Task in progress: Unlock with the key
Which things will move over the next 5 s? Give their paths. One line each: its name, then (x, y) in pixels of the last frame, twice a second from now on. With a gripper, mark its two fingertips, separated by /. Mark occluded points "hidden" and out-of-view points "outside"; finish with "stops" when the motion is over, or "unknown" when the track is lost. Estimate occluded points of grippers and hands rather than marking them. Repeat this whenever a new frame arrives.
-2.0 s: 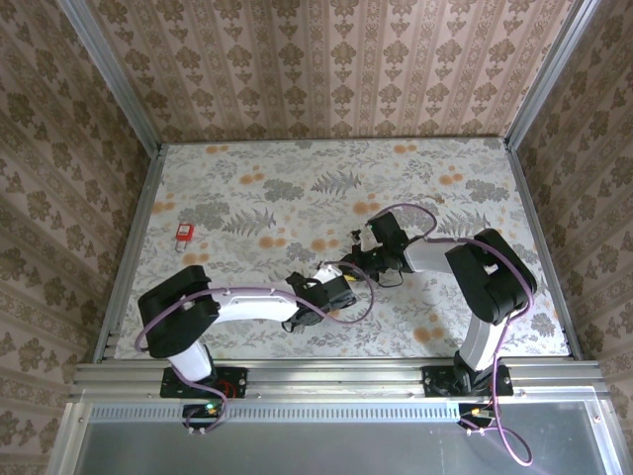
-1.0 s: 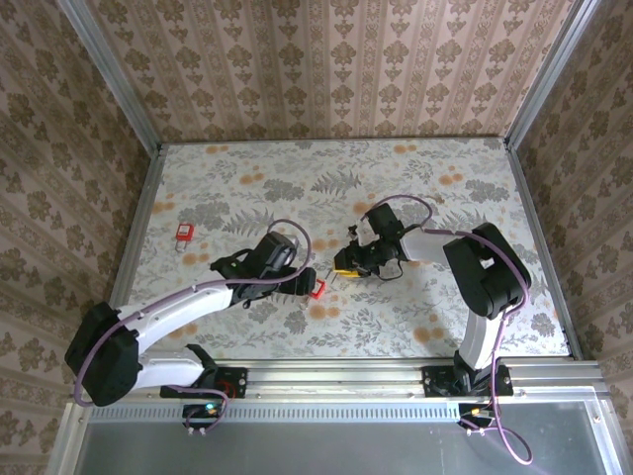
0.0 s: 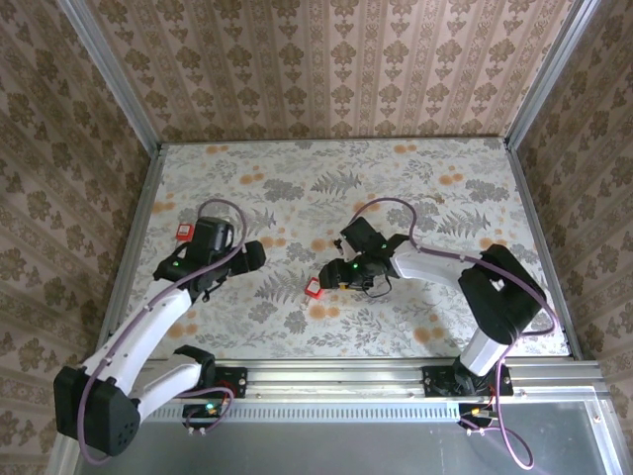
robot's left gripper: (228, 261)/(258, 254) (198, 272)/(228, 260) (185, 278)/(217, 262) (175, 263)/(208, 248) (195, 233)/(230, 227) (227, 216)/(264, 233) (235, 212)/(273, 238) (234, 212)/(273, 237) (285, 227)/(319, 243) (328, 229)/(351, 216) (343, 247)/(352, 219)
robot's right gripper: (323, 284)/(341, 286) (309, 273)/(327, 275) (306, 269)/(327, 270) (370, 243)/(401, 244) (429, 237)/(455, 251) (432, 198)/(447, 207) (437, 201)/(447, 205) (442, 203)/(444, 204) (436, 208)/(436, 208) (382, 208)/(383, 208) (353, 223)/(354, 223)

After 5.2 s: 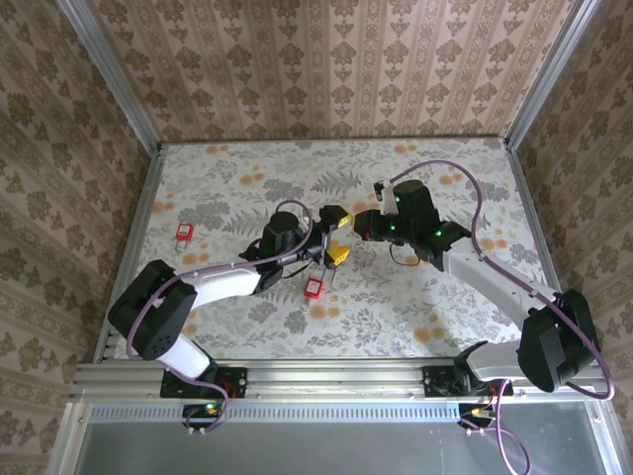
small metal key: hidden hidden hidden (343, 245) (334, 237) (318, 225) (315, 226) (315, 227) stops
robot's left gripper: (349, 247)/(353, 217) (354, 238)/(354, 215) (349, 236)/(349, 216) (346, 230)/(346, 226) (339, 225)/(340, 224) (321, 199)/(322, 199) (321, 198)/(322, 198) (322, 197)/(322, 197) (321, 200)/(322, 200) (321, 199)/(321, 199) (276, 204)/(293, 196)
robot's right gripper: (352, 223)/(352, 223) (335, 236)/(335, 236) (338, 239)/(339, 239) (342, 243)/(342, 243) (340, 244)/(351, 243) (341, 206)/(346, 210) (321, 224)/(322, 226) (314, 228)/(314, 229) (314, 229)/(314, 230) (315, 229)/(315, 229) (321, 235)/(321, 235)

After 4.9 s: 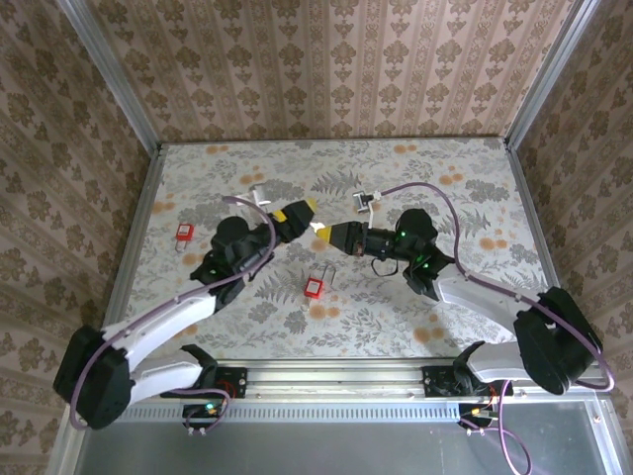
red padlock with steel shackle: (184, 235) (184, 235) (184, 235) (184, 235) (184, 235) (184, 235) (184, 235) (186, 235) (191, 235) (197, 234) (246, 232)
small metal key: (318, 228) (325, 237) (330, 243) (333, 248) (334, 252) (335, 252) (335, 252) (335, 252) (337, 254) (339, 256) (361, 263)
robot's left gripper: (298, 207)/(313, 202) (212, 190)/(244, 180) (170, 238)/(201, 235) (173, 222)/(193, 220) (178, 215)/(200, 213) (189, 219)/(214, 217) (172, 225)/(198, 222) (178, 236)/(200, 232) (186, 235)/(200, 232) (189, 233)/(201, 231) (257, 208)/(267, 213)
robot's right gripper: (319, 233)/(319, 233) (331, 241)/(331, 241) (337, 250)/(337, 250) (341, 258)/(341, 258) (341, 258)/(342, 258) (343, 260)/(344, 260) (343, 260)/(344, 260) (343, 260)/(343, 260) (343, 261)/(344, 261) (344, 261)/(344, 261) (382, 258)/(382, 259)

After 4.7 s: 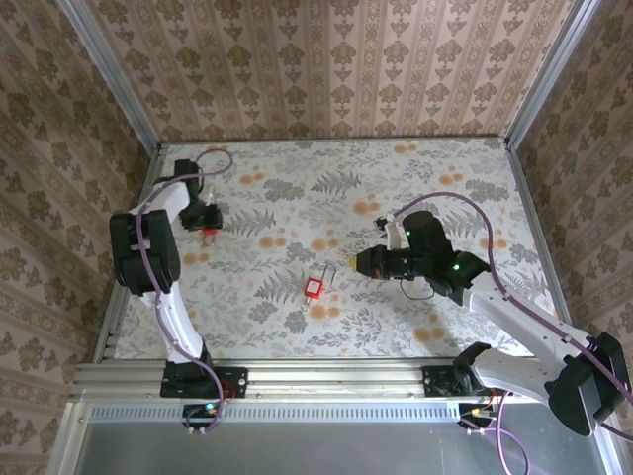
red padlock with steel shackle: (209, 231) (270, 234) (319, 246) (339, 265) (345, 270) (345, 271) (346, 274) (347, 277) (350, 280) (352, 277) (355, 276)
small metal key: (347, 261) (371, 265) (381, 267) (371, 267) (365, 268) (366, 272) hidden hidden hidden hidden (366, 274)
robot's left gripper: (206, 228)/(217, 228) (284, 211)/(293, 219) (314, 238)/(317, 249) (344, 261)/(343, 274) (348, 263)/(346, 276) (346, 261)/(345, 274) (348, 265)/(346, 279) (347, 268)/(345, 281) (351, 275)/(348, 288) (350, 269)/(348, 282) (349, 266)/(348, 279)
robot's right gripper: (352, 263)/(353, 263) (388, 266)/(389, 267) (388, 275)/(388, 275) (377, 271)/(377, 272) (368, 270)/(369, 270) (369, 277)/(370, 277) (368, 278)/(369, 278) (366, 282)/(366, 282) (362, 286)/(362, 286) (362, 278)/(362, 278) (361, 274)/(361, 274)

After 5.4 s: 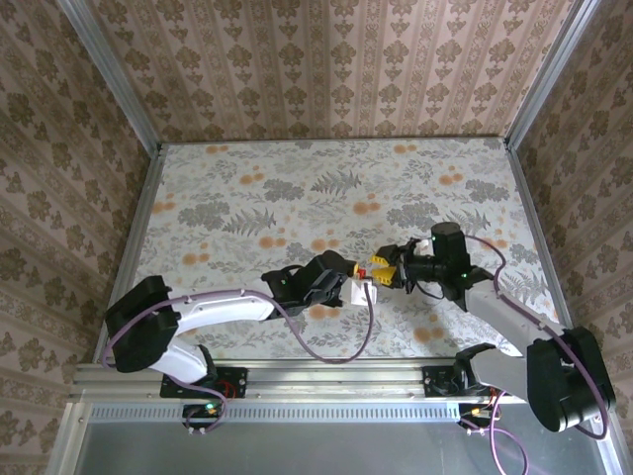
red padlock with steel shackle: (360, 278) (346, 281) (334, 284) (332, 288) (337, 291) (338, 291) (339, 295) (339, 299) stops
small metal key: (370, 275) hidden hidden (344, 286) (349, 289) (350, 290) (351, 293) hidden hidden hidden hidden
robot's left gripper: (355, 270)/(354, 283) (346, 282)/(346, 296) (330, 274)/(329, 288) (329, 278)/(328, 292) (335, 284)/(333, 297) (335, 284)/(334, 297) (337, 286)/(335, 300) (337, 292)/(335, 306) stops
robot's right gripper: (370, 259)/(372, 271) (382, 253)/(393, 274) (378, 262)/(397, 259) (354, 291)/(365, 269) (346, 288)/(352, 273) (345, 290)/(349, 279) (344, 302)/(352, 275) (340, 305)/(346, 277) (340, 306)/(344, 281) (340, 305)/(342, 288) (339, 309)/(341, 288)

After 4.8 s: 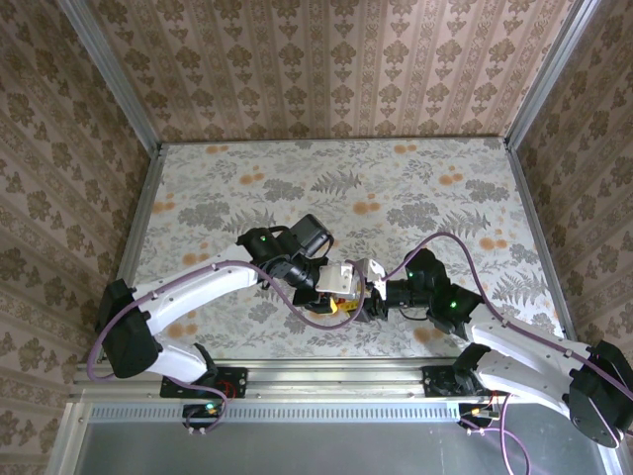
red padlock with steel shackle: (338, 301) (336, 303) (335, 304) (335, 305) (333, 309) (332, 310) (332, 304) (336, 296) (347, 282) (364, 270) (382, 259)
robot's left gripper: (336, 294)/(334, 307) (334, 297)/(331, 310) (332, 298)/(330, 311) (335, 295)/(332, 312) (334, 277)/(333, 308) (321, 269)/(325, 300) (295, 254)/(317, 272) (307, 267)/(327, 268) (305, 265)/(328, 264) (311, 261)/(334, 262) (316, 260)/(340, 263)
robot's right gripper: (339, 306)/(342, 288) (338, 309)/(340, 291) (337, 307)/(338, 294) (338, 306)/(339, 295) (341, 303)/(341, 302) (342, 303)/(342, 302) (344, 296)/(344, 295) (348, 290)/(348, 290) (357, 276)/(357, 276) (373, 263)/(373, 263) (391, 257)/(392, 257)

